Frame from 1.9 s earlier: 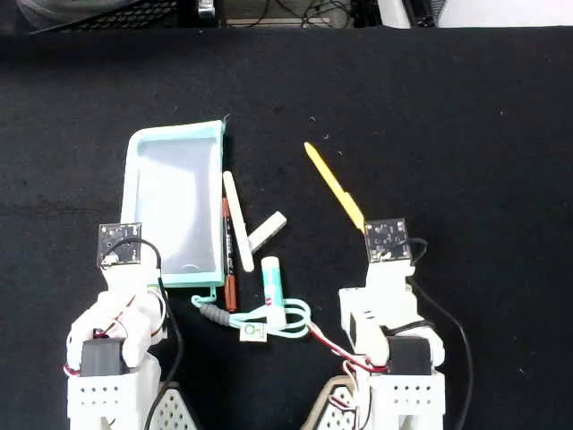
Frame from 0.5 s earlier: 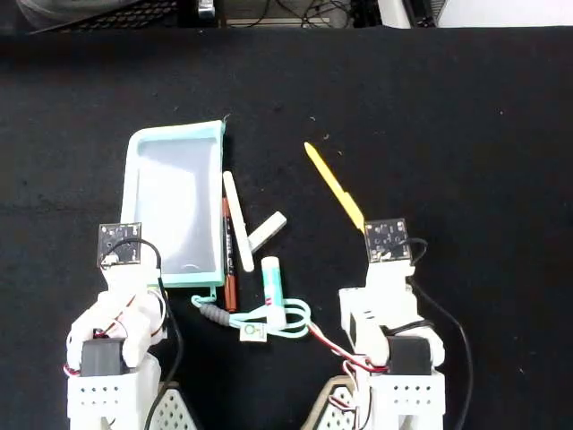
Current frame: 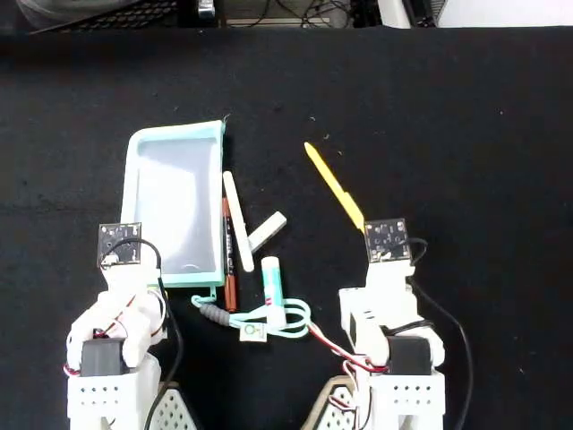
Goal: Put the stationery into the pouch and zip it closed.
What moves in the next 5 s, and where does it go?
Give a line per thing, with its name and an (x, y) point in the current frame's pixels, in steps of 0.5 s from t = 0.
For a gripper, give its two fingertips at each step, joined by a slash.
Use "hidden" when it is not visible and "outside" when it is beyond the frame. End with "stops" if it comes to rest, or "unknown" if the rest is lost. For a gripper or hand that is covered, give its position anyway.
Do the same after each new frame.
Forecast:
green and white glue stick: (273, 292) (273, 292) (273, 292) (273, 292) (273, 292) (275, 292) (283, 290) (292, 289) hidden (275, 298) hidden
right gripper: (371, 288)/(381, 288) (371, 288)/(381, 288) (371, 288)/(381, 288) (349, 288)/(359, 285) (296, 308)/(306, 299) (287, 315)/(303, 298) (283, 294)/(303, 275) (278, 273)/(303, 251) (246, 311)/(262, 276) (235, 326)/(249, 292) (240, 308)/(247, 294)

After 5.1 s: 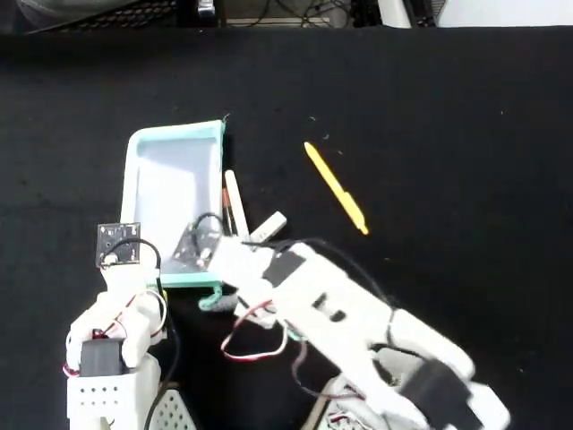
translucent mint zipper pouch: (174, 205) (172, 190) (205, 204) (224, 199) (225, 196) (227, 195) (231, 193) (242, 189) (249, 187) stops
green and white glue stick: hidden hidden hidden (336, 284) hidden hidden (338, 283) (349, 279) stops
right gripper: (241, 304)/(246, 294) (264, 270)/(270, 261) (316, 275)/(321, 266) (352, 279)/(358, 271) (337, 274)/(342, 266) (331, 267)/(342, 254) (329, 259)/(348, 242) (346, 252)/(373, 230) (363, 254)/(394, 228) stops

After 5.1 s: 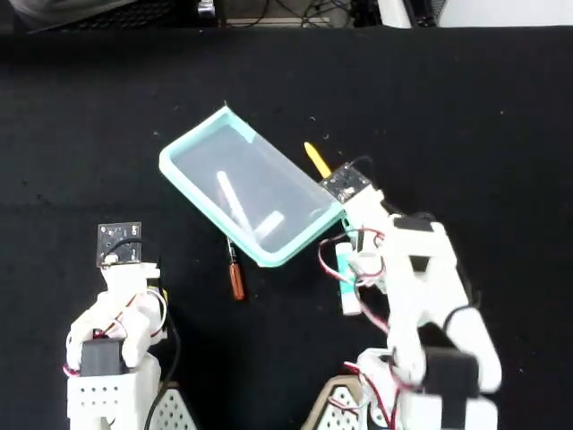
translucent mint zipper pouch: (249, 187) (257, 190) (263, 192) (263, 192) (263, 192) (261, 193) (246, 188) (233, 176) (228, 167) (222, 172) (215, 175)
white pen: (241, 219) (232, 221) (225, 223) (225, 223) (225, 223) (225, 223) (229, 226) (231, 228) stops
left gripper: (147, 292)/(158, 292) (147, 292)/(158, 292) (147, 292)/(158, 292) (147, 292)/(158, 292) (147, 292)/(158, 292) (147, 292)/(158, 292) (147, 292)/(158, 292) (133, 275)/(145, 274) (83, 201)/(93, 198) (100, 172)/(110, 170) (150, 184)/(160, 183)
right gripper: (362, 251)/(389, 228) (368, 259)/(393, 237) (371, 264)/(396, 243) (366, 261)/(391, 238) (360, 257)/(387, 233) (362, 248)/(373, 237) (326, 215)/(335, 205) (296, 178)/(303, 169) (286, 160)/(293, 151) (272, 153)/(280, 144) (246, 135)/(253, 127)

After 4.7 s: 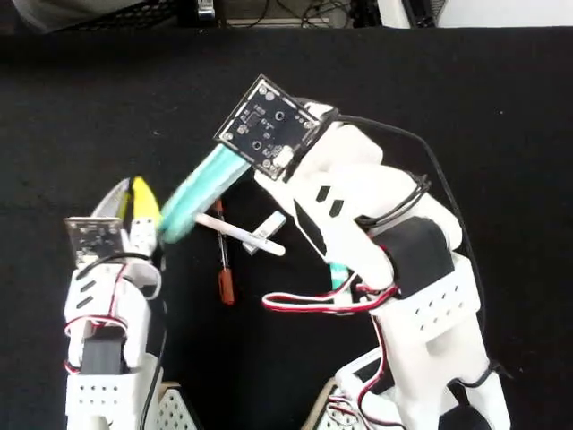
translucent mint zipper pouch: (218, 176) (214, 175) (207, 178) (199, 187) (193, 206) (182, 222) (183, 227) (182, 228) (181, 227) (184, 227) (199, 227)
white pen: (234, 233) (230, 232) (228, 232) (228, 232) (227, 233) hidden hidden hidden hidden hidden (244, 245)
red and black marker: (223, 248) (223, 248) (223, 248) (223, 248) (223, 248) (223, 248) (223, 248) (223, 248) (223, 248) (225, 248) (239, 251)
left gripper: (128, 178)/(138, 176) (164, 187)/(175, 188) (173, 195)/(184, 197) (128, 199)/(150, 199) (55, 195)/(123, 191) (93, 211)/(157, 227) (122, 222)/(183, 248) (140, 228)/(188, 251) (156, 236)/(185, 250) (166, 237)/(179, 244) (150, 215)/(161, 219)
right gripper: (264, 150)/(271, 141) (233, 126)/(242, 118) (199, 126)/(208, 118) (169, 162)/(177, 153) (175, 197)/(182, 187) (196, 232)/(202, 221) (210, 241)/(215, 228) (207, 242)/(214, 225) (206, 243)/(216, 219) (215, 252)/(228, 221) (257, 276)/(274, 234)

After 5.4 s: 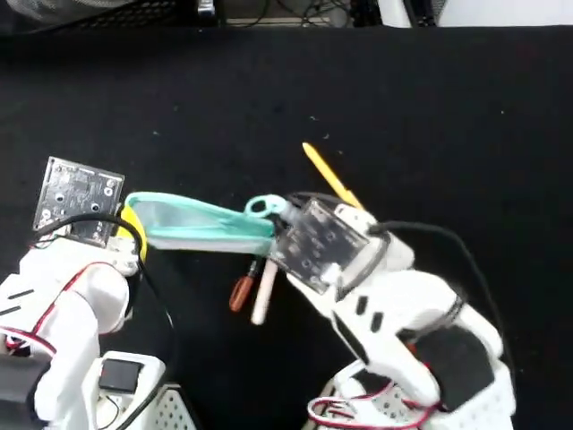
translucent mint zipper pouch: (202, 225) (202, 224) (201, 217) (196, 210) (182, 210) (162, 207) (149, 211) (149, 213) stops
white pen: (272, 265) (272, 265) (272, 265) (272, 265) (272, 265) (272, 265) (274, 266) (280, 270) (287, 274) (297, 275) (303, 273)
red and black marker: (259, 260) (259, 260) (259, 260) (259, 260) (259, 260) (259, 260) (253, 257) (239, 250) (230, 245) stops
rectangular eraser: hidden hidden hidden (292, 242) hidden (292, 242) (293, 243) (295, 247) (298, 253) (301, 256) (303, 253)
left gripper: (119, 205)/(130, 207) (137, 206)/(148, 210) (145, 207)/(156, 212) (138, 208)/(148, 213) (123, 201)/(133, 206) (98, 202)/(109, 205) (82, 215)/(92, 217) (84, 219)/(95, 221) (89, 224)/(100, 226) stops
right gripper: (275, 235)/(291, 195) (276, 222)/(298, 188) (283, 210)/(308, 178) (283, 212)/(311, 172) (291, 226)/(328, 183) (318, 226)/(359, 200) (299, 224)/(341, 203) (278, 221)/(320, 199) (267, 219)/(303, 200) (270, 224)/(297, 205) (270, 230)/(296, 209)

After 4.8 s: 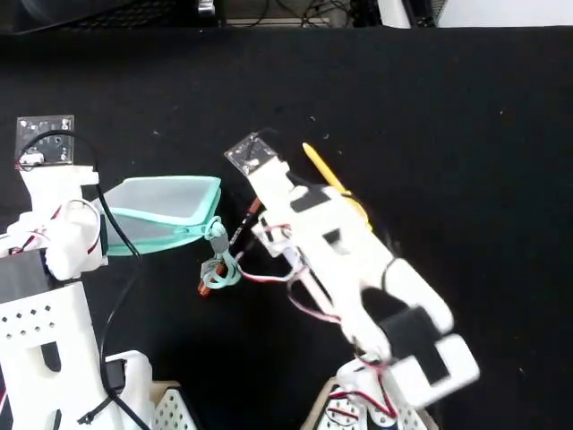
white pen: (303, 273) (303, 273) (303, 273) hidden hidden hidden (189, 246) (149, 227) (147, 230) (151, 218) (156, 206)
rectangular eraser: (303, 253) hidden hidden hidden hidden hidden (321, 243) stops
right gripper: (271, 228)/(297, 209) (269, 232)/(294, 211) (267, 236)/(291, 212) (265, 233)/(281, 217) (266, 228)/(276, 218) (254, 227)/(266, 211) (148, 254)/(161, 220) (114, 235)/(125, 206) (112, 236)/(124, 210) (121, 220)/(135, 194) (131, 203)/(146, 179)

